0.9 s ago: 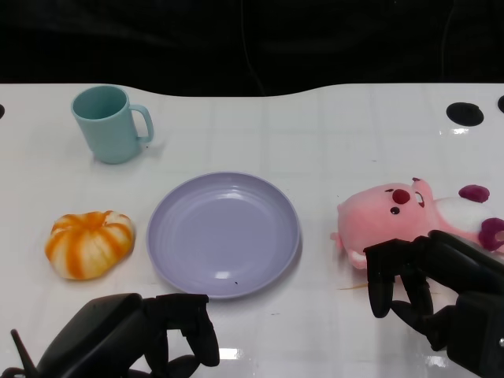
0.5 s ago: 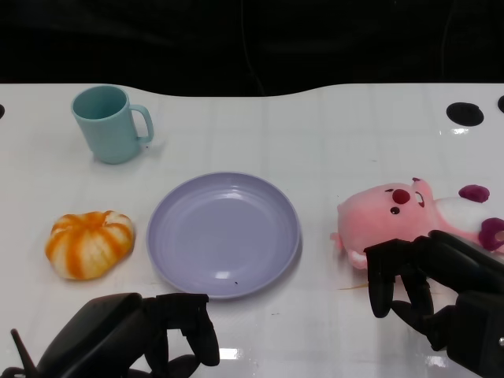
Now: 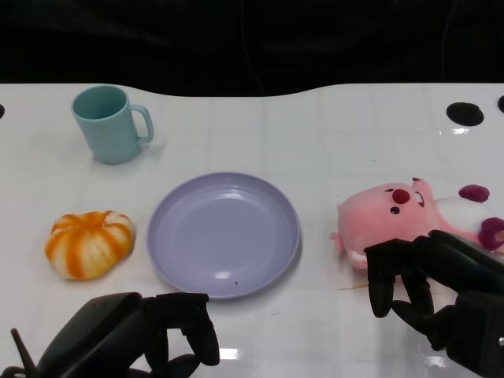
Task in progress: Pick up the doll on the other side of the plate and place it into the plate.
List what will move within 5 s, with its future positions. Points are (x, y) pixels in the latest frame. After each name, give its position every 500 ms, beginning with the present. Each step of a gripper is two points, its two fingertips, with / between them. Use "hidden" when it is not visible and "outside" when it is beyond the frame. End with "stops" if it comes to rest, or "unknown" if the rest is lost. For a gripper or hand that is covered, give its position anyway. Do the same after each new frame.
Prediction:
pink plush doll: (422, 228) (422, 228) (422, 228) (422, 228) (422, 228) (422, 228) (418, 225) (413, 224) (404, 223) (389, 216) (363, 209)
left gripper: (196, 358)/(213, 363) (196, 359)/(213, 364) (196, 359)/(213, 365) (194, 358)/(210, 363) (200, 360)/(216, 365) (200, 360)/(216, 365) (202, 360)/(218, 366) (203, 361)/(219, 367) (203, 362)/(219, 366) (204, 361)/(220, 365) (208, 363)/(223, 367)
right gripper: (393, 304)/(380, 316) (381, 294)/(356, 272) (369, 283)/(333, 228) (381, 282)/(354, 180) (407, 272)/(379, 166) (416, 261)/(380, 172) (408, 250)/(372, 170) (396, 239)/(364, 177) (378, 234)/(354, 186) (360, 232)/(343, 182) (332, 229)/(321, 177)

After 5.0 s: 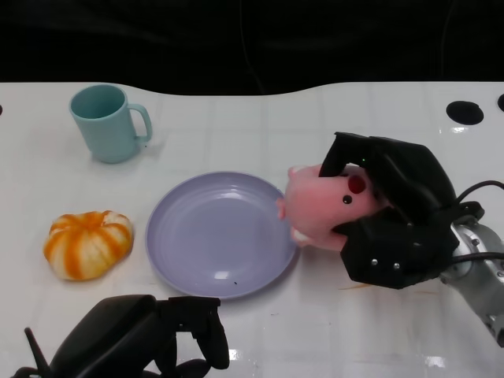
pink plush doll: (363, 209) (295, 200) (250, 201) (237, 214) (230, 215) (232, 211) stops
left gripper: (208, 363)/(223, 367) (216, 364)/(231, 369) (222, 364)/(238, 370) (225, 365)/(242, 370) (225, 365)/(241, 370) (223, 365)/(239, 370) (220, 364)/(236, 368) (217, 360)/(233, 365) (209, 355)/(226, 361) (205, 358)/(221, 362) (201, 360)/(217, 363)
right gripper: (332, 229)/(321, 177) (273, 221)/(254, 167) (235, 219)/(207, 168) (225, 223)/(191, 168) (220, 225)/(184, 147) (244, 232)/(203, 142) (293, 250)/(252, 159) (369, 262)/(331, 258) (404, 282)/(391, 300) (399, 296)/(387, 312) (395, 307)/(383, 322)

